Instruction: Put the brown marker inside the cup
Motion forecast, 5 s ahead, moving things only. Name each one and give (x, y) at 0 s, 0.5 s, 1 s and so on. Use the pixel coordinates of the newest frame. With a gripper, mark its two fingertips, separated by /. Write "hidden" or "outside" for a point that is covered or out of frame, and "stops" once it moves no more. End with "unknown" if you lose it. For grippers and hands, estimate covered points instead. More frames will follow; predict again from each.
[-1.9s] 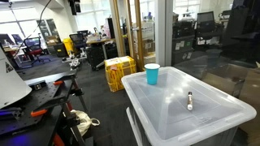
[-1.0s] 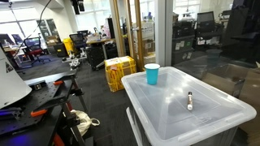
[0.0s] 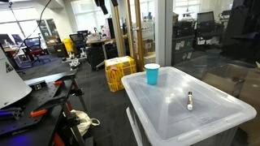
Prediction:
gripper: (117, 6)/(107, 14) (134, 2)/(120, 13) (147, 13)/(131, 23) (150, 22)/(134, 30) (149, 23)/(133, 31) (151, 30)/(135, 37) (161, 36)/(144, 43) (175, 43)/(156, 49) (185, 51)/(166, 56) (195, 59)/(174, 63) (196, 70)/(174, 72)

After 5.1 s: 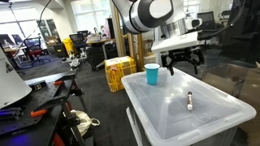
gripper: (196, 73)/(174, 75) (193, 82)/(172, 82) (193, 87)/(172, 86) (196, 87)/(174, 87) (194, 89)/(173, 89) (194, 93)/(174, 92) (198, 95)/(177, 93) (200, 95)/(180, 93) (200, 100)/(180, 97) (197, 101)/(186, 99) (194, 101)/(190, 100)

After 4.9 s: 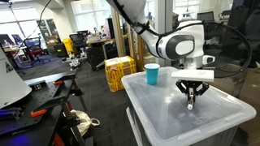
brown marker: (191, 101) (192, 99) (194, 95) (192, 87) (180, 80) (168, 76) (168, 75) (171, 73) (175, 71) (179, 66) (184, 64)
gripper: (194, 101)/(190, 100) (195, 100)/(191, 99) (198, 96)/(193, 95) (196, 89)/(191, 88) (184, 81)/(180, 80) (171, 76)/(167, 76) (171, 76)/(167, 75) (172, 74)/(169, 73) (178, 71)/(176, 71) (183, 65)/(181, 65) (187, 63)/(184, 63)

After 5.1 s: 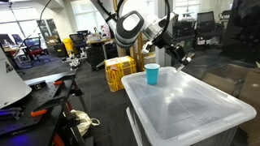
brown marker: (184, 64) (189, 63) (188, 62) (184, 60) (176, 57) (168, 55) (163, 55) (160, 55) (159, 56) (156, 58) (154, 62)
gripper: (187, 63)/(185, 63) (191, 62)/(189, 62) (191, 62)/(190, 62) (187, 59)/(186, 59) (179, 55)/(177, 55) (170, 54)/(168, 54) (164, 53)/(163, 54) (162, 53)/(161, 54) (161, 55)/(160, 55) (157, 57)/(156, 57) (156, 59)/(155, 59)

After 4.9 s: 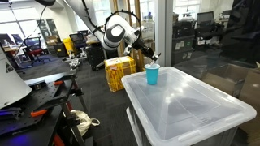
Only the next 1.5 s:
brown marker: (155, 60) (152, 73) stops
gripper: (156, 59)/(155, 59) (157, 59)/(153, 60) (157, 57)/(152, 58) (159, 54)/(152, 55)

